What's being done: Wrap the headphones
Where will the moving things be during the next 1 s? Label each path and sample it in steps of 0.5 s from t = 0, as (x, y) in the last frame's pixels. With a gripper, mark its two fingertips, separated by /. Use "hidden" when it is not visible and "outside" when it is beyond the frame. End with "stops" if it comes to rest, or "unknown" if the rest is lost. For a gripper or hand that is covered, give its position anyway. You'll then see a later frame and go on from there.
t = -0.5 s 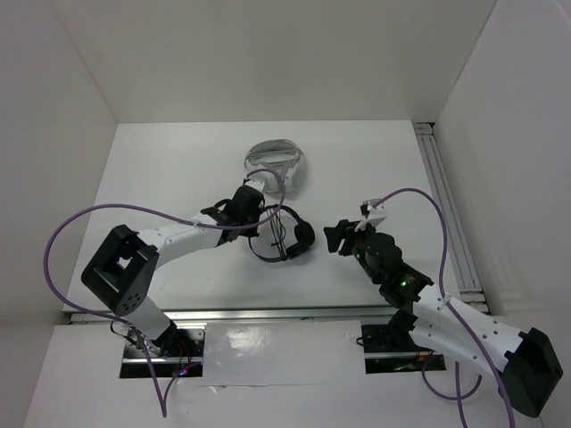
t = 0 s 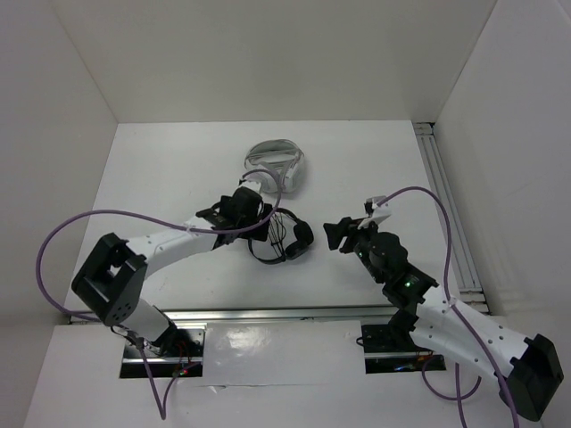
robot's left gripper: (236, 225)/(263, 231) (212, 220)/(243, 220) (166, 235)/(198, 231)
robot's right gripper: (325, 224)/(343, 221) (320, 209)/(350, 205) (387, 215)/(419, 213)

